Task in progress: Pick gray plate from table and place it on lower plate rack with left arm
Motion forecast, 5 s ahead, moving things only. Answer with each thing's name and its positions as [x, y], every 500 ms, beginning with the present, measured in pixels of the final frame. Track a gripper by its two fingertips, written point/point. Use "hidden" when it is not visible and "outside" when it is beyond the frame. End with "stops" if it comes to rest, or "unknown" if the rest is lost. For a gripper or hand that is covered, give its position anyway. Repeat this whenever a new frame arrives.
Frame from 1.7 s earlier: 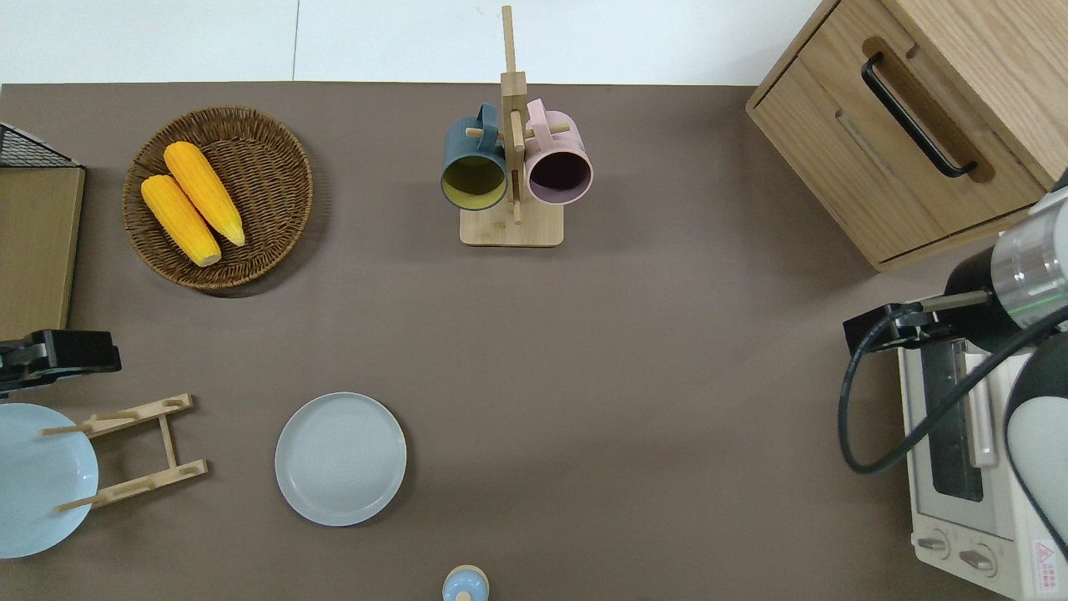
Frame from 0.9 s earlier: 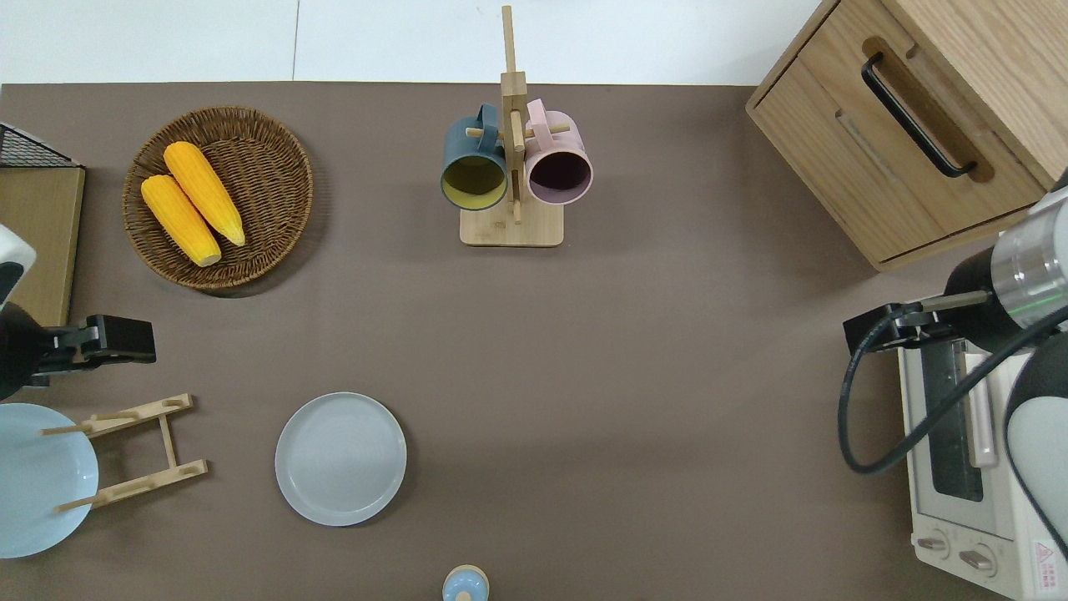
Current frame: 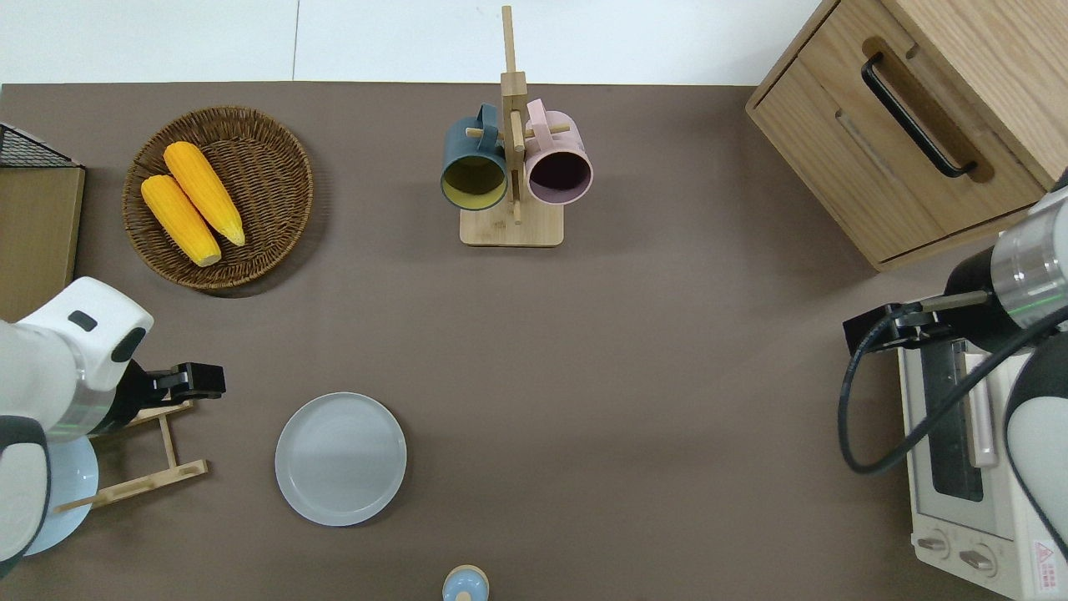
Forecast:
gray plate: [340, 459] [340, 459] [340, 459] [340, 459] [340, 459] [339, 459] [336, 458] [336, 456] [336, 452] [332, 446] [305, 440]
robot's left gripper: [216, 391]/[136, 410] [253, 418]/[182, 434] [274, 446]/[209, 462] [295, 462]/[234, 481] [298, 463]/[251, 478] [290, 467]/[263, 475] [284, 469]/[271, 473] [280, 470]/[277, 471] [280, 470]/[278, 471] [274, 465]/[272, 465] [267, 457]/[264, 458]

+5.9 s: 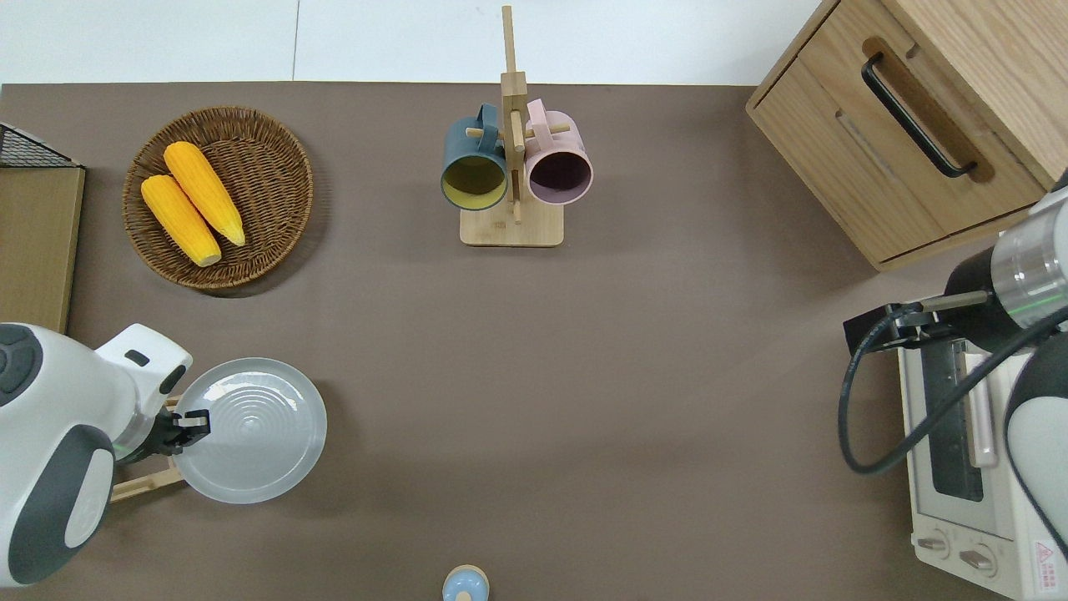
gray plate: [250, 429] [177, 462] [112, 488] [97, 487] [92, 474] [101, 459] [105, 452] [96, 451] [98, 450] [113, 443] [118, 446]
robot's left gripper: [176, 447]/[173, 448] [99, 481]/[95, 482] [17, 508]/[13, 509] [9, 509]/[5, 510] [4, 485]/[0, 486] [25, 470]/[21, 471] [47, 461]/[43, 462] [22, 460]/[18, 461] [29, 458]/[25, 459] [60, 451]/[57, 452] [68, 450]/[62, 451]

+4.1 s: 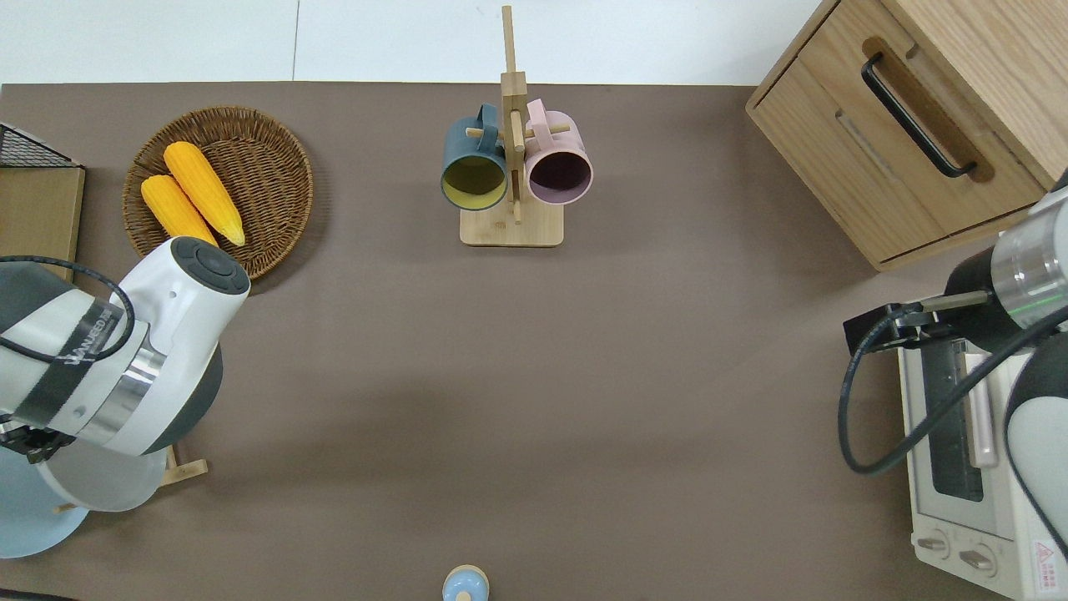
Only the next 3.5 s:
robot's left gripper: [37, 456]/[33, 457] [65, 450]/[61, 451] [76, 449]/[58, 453] [133, 435]/[60, 454] [229, 386]/[152, 415] [242, 337]/[160, 372] [163, 351]/[70, 376] [136, 361]/[37, 374]

